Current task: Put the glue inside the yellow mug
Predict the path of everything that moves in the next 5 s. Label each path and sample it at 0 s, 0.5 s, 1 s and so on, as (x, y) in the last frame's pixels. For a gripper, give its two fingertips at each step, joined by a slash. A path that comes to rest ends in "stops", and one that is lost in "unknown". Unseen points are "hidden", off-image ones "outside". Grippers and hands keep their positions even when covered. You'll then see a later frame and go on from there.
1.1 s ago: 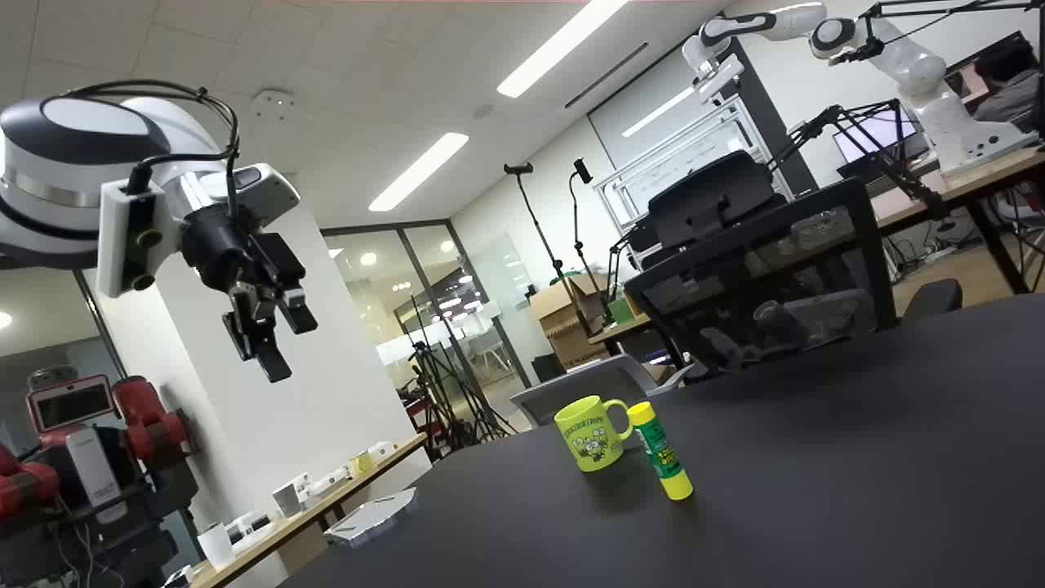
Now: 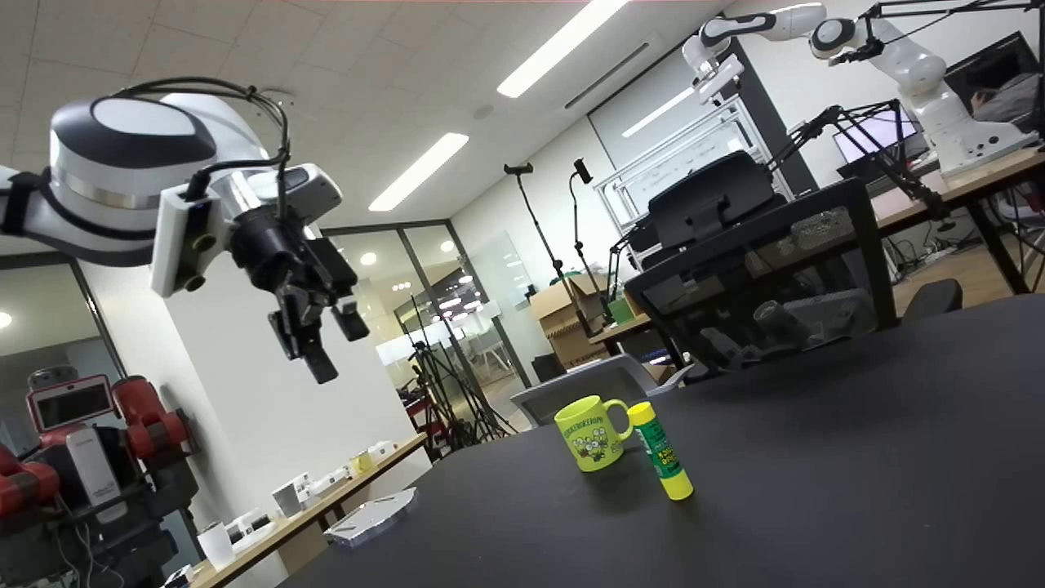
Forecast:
green and yellow glue stick: (660, 452) (660, 452) (660, 452) (660, 452) (660, 452) (660, 452) (660, 452) (664, 453) (659, 428) (640, 379) (603, 342)
gripper: (360, 337)/(331, 377) (522, 336)/(476, 367) (624, 325)/(581, 346) (649, 360)/(613, 370) (642, 390)/(611, 394) (647, 413)/(617, 412) (659, 418)/(628, 415) (659, 433)/(638, 429) (655, 433)/(643, 431) (628, 365)/(617, 366) (589, 327)/(580, 331)

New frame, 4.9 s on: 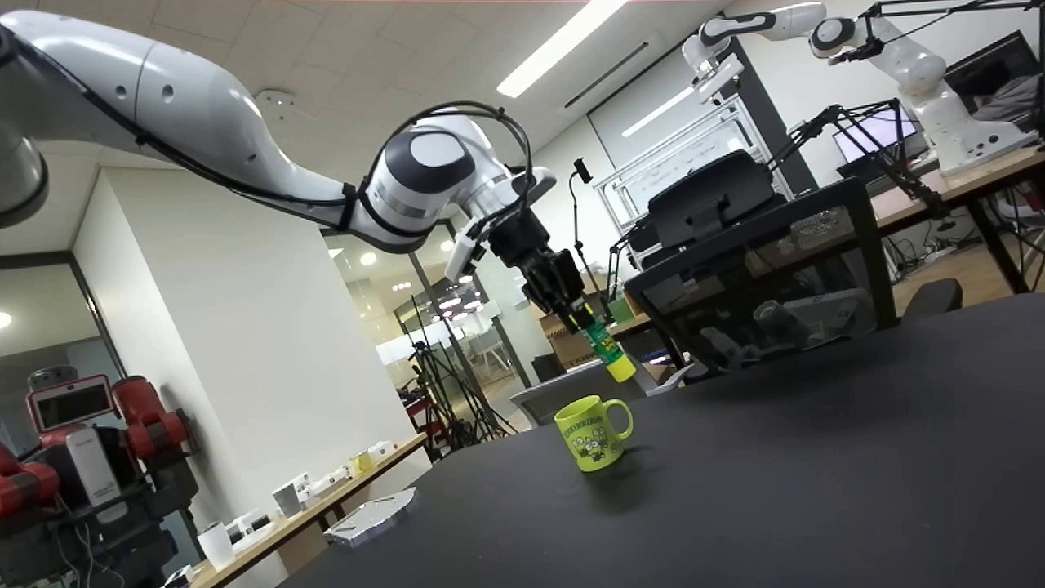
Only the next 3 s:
green and yellow glue stick: (603, 341) (604, 344) (597, 338) (580, 355) (573, 372) (576, 386) (582, 404)
gripper: (589, 327)/(580, 331) (590, 328)/(581, 333) (589, 318)/(579, 322) (566, 341)/(557, 346) (563, 356)/(554, 358) (568, 370)/(559, 371) (577, 390)/(567, 391)

